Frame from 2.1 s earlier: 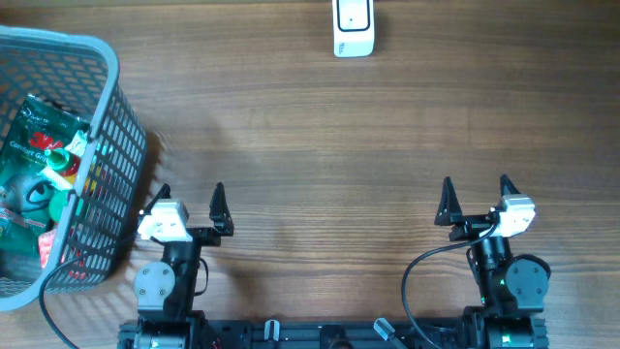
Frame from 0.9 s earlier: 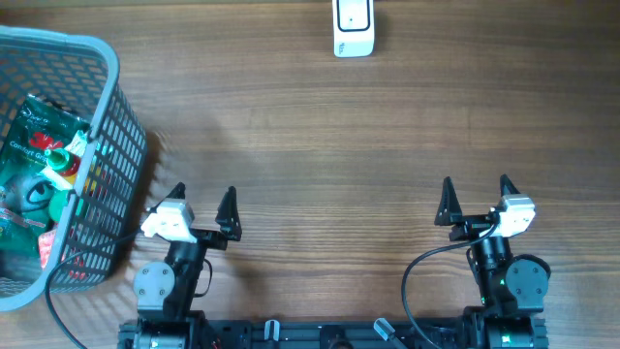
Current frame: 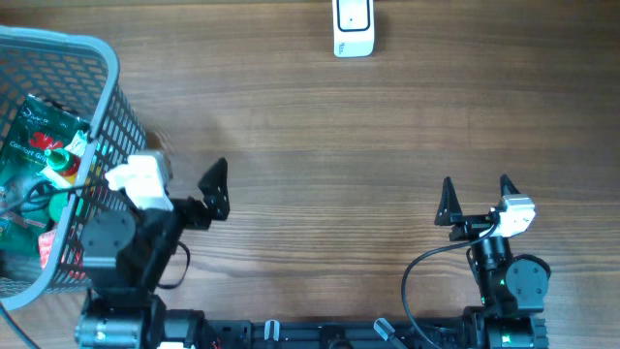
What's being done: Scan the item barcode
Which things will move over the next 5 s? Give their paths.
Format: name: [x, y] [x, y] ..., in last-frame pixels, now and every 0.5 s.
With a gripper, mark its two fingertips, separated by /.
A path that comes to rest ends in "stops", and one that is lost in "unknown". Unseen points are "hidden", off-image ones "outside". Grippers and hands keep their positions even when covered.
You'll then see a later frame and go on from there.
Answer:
red sauce bottle with yellow label and green cap: [65, 164] [65, 164] hidden [65, 164] [65, 164] [65, 164] [67, 164] [54, 139] [25, 91] [134, 76] [282, 110]
robot's left gripper: [171, 159]/[223, 161] [202, 169]/[247, 173] [103, 85]/[166, 62] [1, 173]/[24, 113] [39, 181]/[61, 131] [61, 181]/[79, 134] [68, 183]/[84, 142] [74, 176]/[81, 158] [1, 121]/[7, 97] [134, 72]/[144, 57] [262, 108]/[281, 98]

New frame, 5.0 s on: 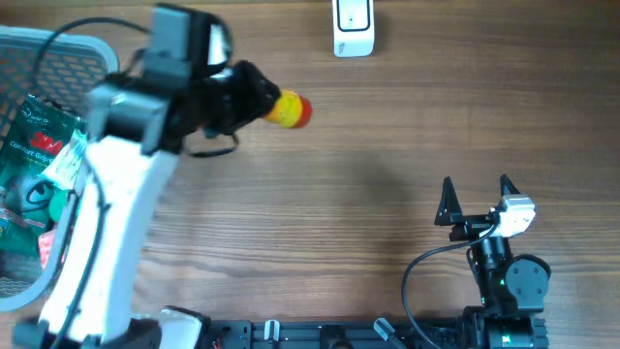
red sauce bottle with yellow label and green cap: [279, 107] [330, 150] [342, 159] [335, 164] [331, 167] [329, 169] stops
robot's left gripper: [257, 106]/[275, 95] [321, 134]/[339, 141] [338, 140]/[349, 154] [335, 145]/[340, 161] [340, 159]/[336, 177] [339, 139]/[332, 186] [205, 34]/[272, 57] outside [42, 224]/[49, 176] [74, 239]/[80, 195] [86, 229]/[90, 202]

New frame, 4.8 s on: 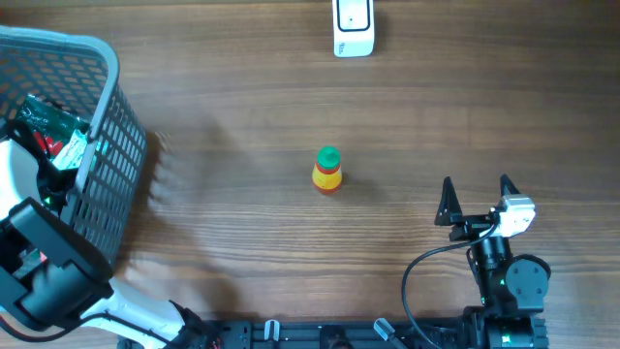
small jar with green lid: hidden hidden hidden hidden [261, 126] [287, 137] [300, 150] [301, 156] stops
robot's left gripper: [86, 234]/[90, 200] [81, 220]/[85, 191] [23, 145]/[22, 105] [193, 110]/[217, 85] [244, 133]/[272, 118] [282, 140]/[310, 130] [290, 164]/[311, 146] [279, 163]/[315, 134] [183, 117]/[224, 71] [150, 124]/[191, 74] [137, 123]/[181, 73]

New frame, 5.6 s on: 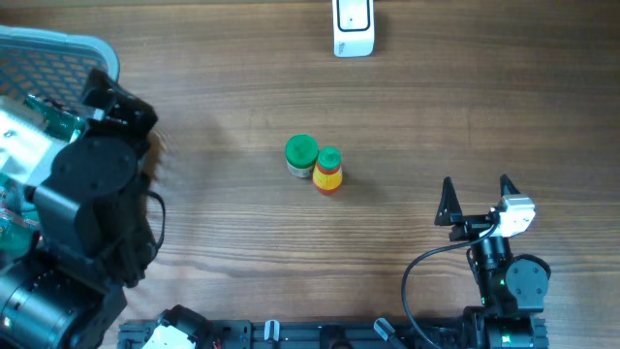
light teal wipes pack: hidden [69, 161] [69, 161] [69, 161] [70, 157] [57, 135] [69, 79] [255, 105] [307, 178] [329, 207] [338, 208]
robot's left gripper: [57, 134]/[100, 74] outside [43, 182]/[56, 132] [64, 201]/[74, 156] [75, 185]/[77, 176] [40, 164]/[40, 164] [63, 106]/[63, 106] [271, 120]/[271, 120] [287, 201]/[287, 201] [317, 213]/[317, 213] [318, 207]/[318, 207]

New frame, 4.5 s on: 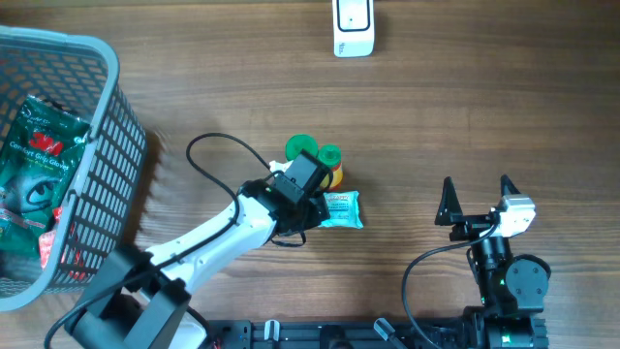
red sauce bottle with yellow label and green cap: [328, 169] [328, 169] [328, 168] [340, 167] stops
small pink and white packet: [52, 247] [52, 247] [52, 247] [52, 247] [52, 247] [52, 247] hidden [52, 247] hidden hidden [21, 207]
robot's left gripper: [316, 214]/[317, 214] [319, 207]/[319, 207] [324, 209]/[324, 209] [330, 217]/[368, 199] [338, 203]/[366, 198] [253, 100]/[272, 97] [2, 117]/[17, 87] [32, 219]/[34, 167] [45, 235]/[46, 212] [56, 248]/[59, 228] [61, 232]/[61, 232]

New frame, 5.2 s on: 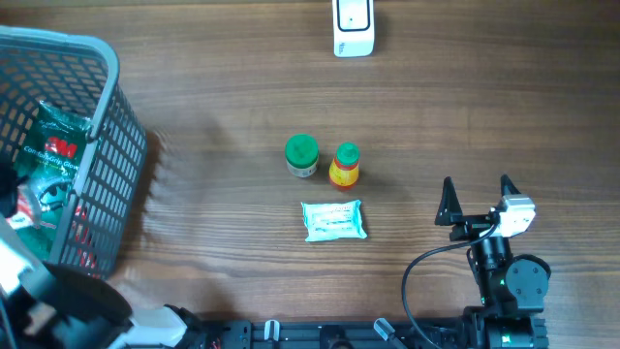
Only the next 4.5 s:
small pink and white packet: [21, 207] [131, 154] [228, 157] [279, 209] stops
robot's left gripper: [14, 196]/[14, 196] [14, 89]/[14, 89] [243, 152]/[243, 152] [281, 199]/[288, 188] [283, 202]/[307, 172] [214, 115]/[264, 100] outside/[19, 78] [36, 220]/[60, 172] [71, 254]/[96, 212] [83, 238]/[84, 236]

